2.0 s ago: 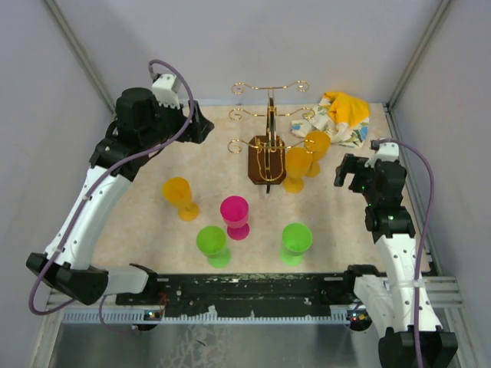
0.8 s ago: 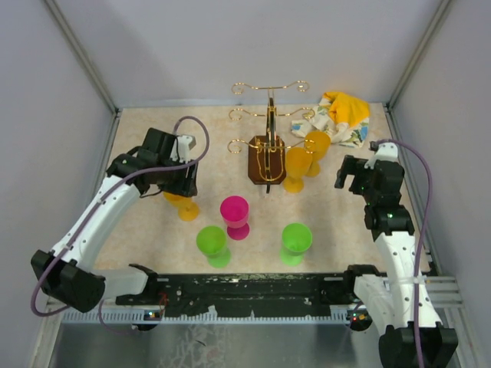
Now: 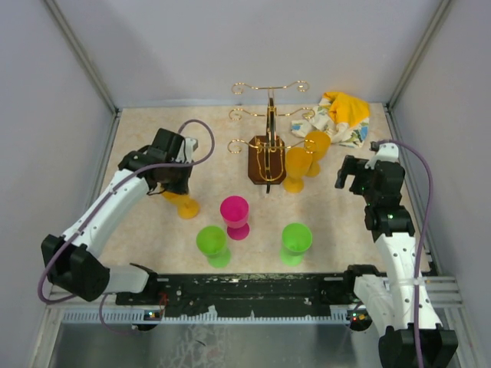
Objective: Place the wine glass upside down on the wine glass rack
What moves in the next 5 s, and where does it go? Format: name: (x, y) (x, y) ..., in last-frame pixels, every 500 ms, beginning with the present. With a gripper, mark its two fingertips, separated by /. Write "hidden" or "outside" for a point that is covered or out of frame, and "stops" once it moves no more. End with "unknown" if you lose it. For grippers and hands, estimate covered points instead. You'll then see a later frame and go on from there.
orange wine glass: (180, 195) (168, 118) (190, 98) (197, 109) (203, 119) (208, 128) (210, 128) (210, 130) (217, 126) (268, 93) (341, 78)
robot's left gripper: (187, 192)/(187, 192) (173, 126)/(173, 126) (186, 117)/(186, 117) (174, 134)/(174, 134) (181, 140)/(181, 140) (190, 145)/(190, 145) (193, 146)/(193, 146) (196, 150)/(196, 150) (201, 151)/(196, 158) (189, 131)/(200, 140) (182, 138)/(202, 142)
robot's right gripper: (340, 171)/(370, 176) (332, 163)/(360, 167) (306, 133)/(323, 131) (265, 133)/(276, 124) (239, 136)/(245, 117) (226, 128)/(231, 106) (219, 120)/(222, 106) (221, 114)/(221, 111) (225, 114)/(226, 112) (278, 73)/(279, 72) (347, 65)/(349, 65)

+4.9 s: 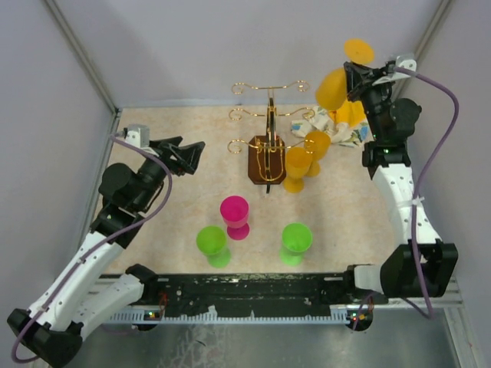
orange wine glass: (342, 77) (334, 91) (319, 104) (310, 108) (302, 110) (297, 106) (295, 103) (297, 107) (293, 104) stops
robot's left gripper: (182, 137)/(202, 141) (181, 140)/(203, 145) (185, 136)/(207, 139) (184, 134)/(206, 137) (180, 132)/(203, 135) (178, 132)/(202, 135) (180, 131)/(203, 134) (185, 130)/(209, 133) stops
robot's right gripper: (347, 63)/(348, 62) (337, 78)/(338, 77) (321, 91)/(323, 91) (307, 97)/(309, 97) (300, 99)/(301, 98) (295, 97)/(296, 96) (295, 94)/(297, 94) (296, 99)/(297, 98) (294, 95)/(295, 94) (291, 94)/(292, 93) (290, 95)/(290, 94)

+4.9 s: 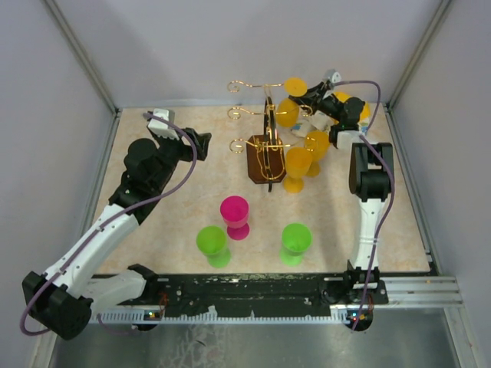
robot's right gripper: (290, 95)/(291, 94) (288, 94)/(289, 93) (288, 88)/(289, 87) (295, 91)/(296, 90) (294, 94)/(295, 93) (288, 97)/(294, 91) (294, 98)/(300, 92) (304, 93)/(311, 87) (319, 107)/(326, 104) (329, 125)/(338, 123) (327, 139)/(336, 138)

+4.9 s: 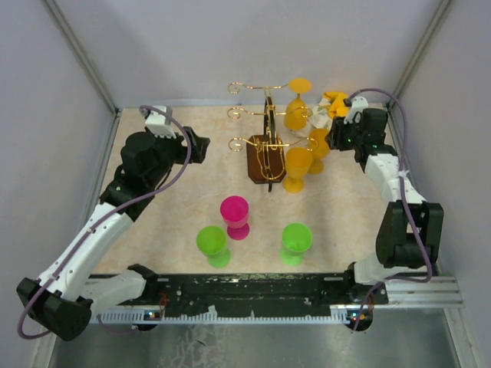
orange wine glass: (319, 149) (319, 151) (327, 127) (320, 98) (264, 110) (229, 128) (219, 134) (214, 134) stops
robot's left gripper: (184, 137)/(207, 138) (184, 138)/(207, 139) (194, 124)/(217, 121) (201, 116)/(214, 102) (212, 127)/(211, 110) (205, 121)/(200, 107) (207, 123)/(204, 111) (210, 124)/(208, 114) (209, 122)/(208, 117) (210, 124)/(208, 116) (213, 117)/(213, 116)
robot's right gripper: (326, 138)/(336, 137) (331, 142)/(333, 142) (348, 131)/(348, 131) (344, 87)/(345, 86) (282, 104)/(283, 103) (240, 130)/(241, 129) (236, 132)/(237, 132) (226, 134)/(227, 133) (224, 135)/(225, 135) (223, 137)/(224, 136) (227, 138)/(228, 137)

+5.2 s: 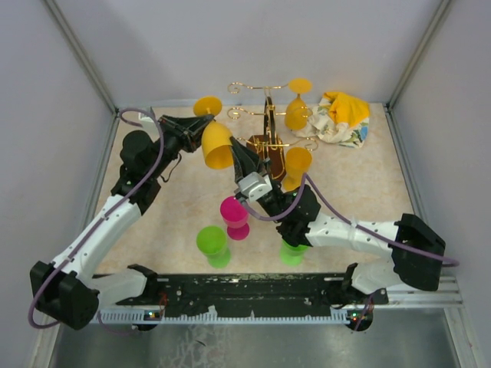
orange wine glass: (216, 136) (215, 136) (214, 136) (210, 132) (188, 115) (188, 111) (207, 118) (225, 121) (231, 118) stops
robot's left gripper: (214, 118)/(213, 116) (215, 120)/(214, 114) (215, 117)/(213, 113) (214, 116)/(214, 116) (169, 85)/(169, 85) (186, 90)/(186, 90) (209, 100)/(209, 100) (230, 102)/(230, 102) (236, 103)/(236, 103) (244, 103)/(244, 103) (236, 102)/(236, 102)
robot's right gripper: (228, 138)/(229, 138) (229, 138)/(229, 137) (227, 138)/(228, 138) (229, 145)/(234, 141) (243, 148)/(260, 137) (265, 143)/(301, 127) (285, 140)/(322, 126) (287, 144)/(323, 130) (286, 144)/(322, 129) (284, 144)/(320, 130) (283, 145)/(317, 130)

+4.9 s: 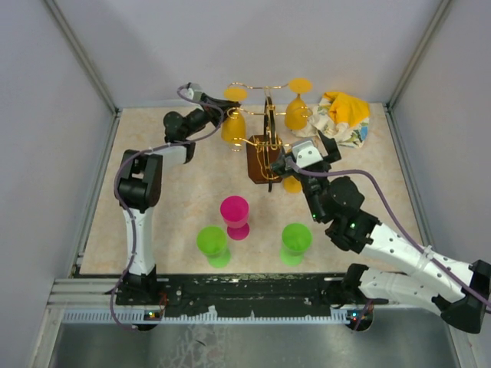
orange wine glass: (234, 118) (233, 116) (234, 114) (237, 112) (238, 109) (234, 107) (230, 112) (235, 113) stops
robot's left gripper: (237, 103)/(237, 103) (237, 100)/(237, 100) (240, 102)/(240, 102) (242, 100)/(242, 100) (242, 96)/(242, 96) (237, 92)/(237, 92) (232, 98)/(232, 98) (232, 101)/(236, 107) (220, 110)/(225, 117) (196, 95)/(205, 102) (200, 120)/(211, 126)
robot's right gripper: (283, 145)/(318, 130) (280, 145)/(315, 130) (278, 146)/(312, 130) (278, 145)/(312, 129) (277, 144)/(310, 129) (276, 145)/(309, 129) (277, 144)/(310, 128) (277, 144)/(310, 128) (278, 144)/(311, 129) (290, 138)/(325, 127) (310, 152)/(346, 146)

